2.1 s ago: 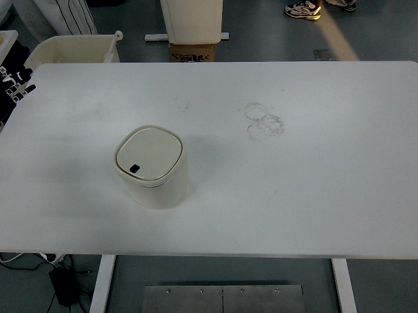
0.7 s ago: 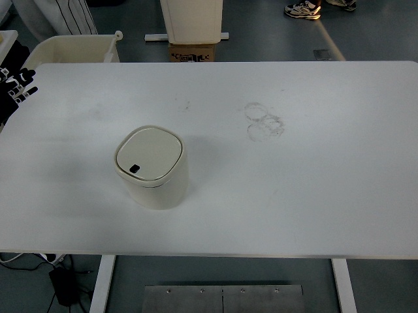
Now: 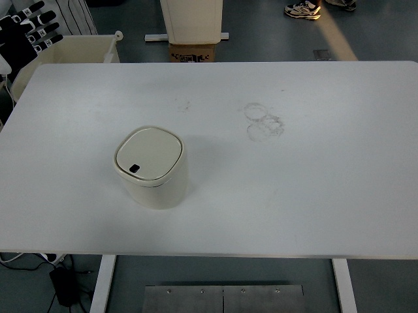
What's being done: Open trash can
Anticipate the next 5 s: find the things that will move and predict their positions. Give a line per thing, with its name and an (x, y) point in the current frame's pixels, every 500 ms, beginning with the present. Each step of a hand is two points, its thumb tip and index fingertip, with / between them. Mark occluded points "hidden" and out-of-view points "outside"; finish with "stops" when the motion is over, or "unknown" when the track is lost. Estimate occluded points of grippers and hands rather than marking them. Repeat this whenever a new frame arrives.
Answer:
black and white robot hand: (54, 14)/(43, 4) outside (173, 92)/(170, 74) (171, 124)/(170, 100) (165, 150)/(169, 119) (138, 168)/(142, 134) (121, 177)/(129, 146) (115, 187)/(122, 158) (116, 196)/(122, 168) (120, 196)/(125, 167) (124, 194)/(129, 166)

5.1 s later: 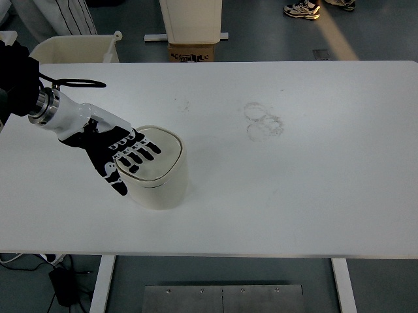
cream trash can lid: (149, 154) (149, 154) (149, 154) (149, 154) (150, 149) (153, 135) (156, 121) stops
black and white robot hand: (125, 194)/(129, 166) (131, 194)/(136, 165) (135, 194)/(140, 165) (136, 195)/(140, 166) (133, 169)/(136, 143) (128, 106)/(126, 83) (123, 43)/(116, 24) outside outside (11, 5)/(2, 1) (9, 35)/(2, 30)

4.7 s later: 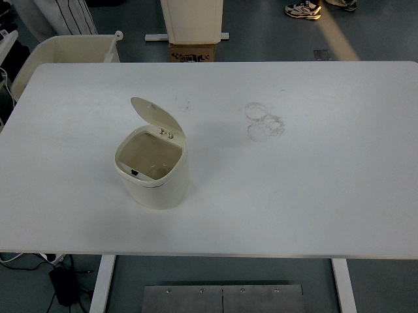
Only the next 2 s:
black and white robot hand: (11, 5)/(2, 1) (9, 53)/(1, 46) (3, 59)/(0, 55) (1, 57)/(0, 52) (4, 55)/(0, 51)

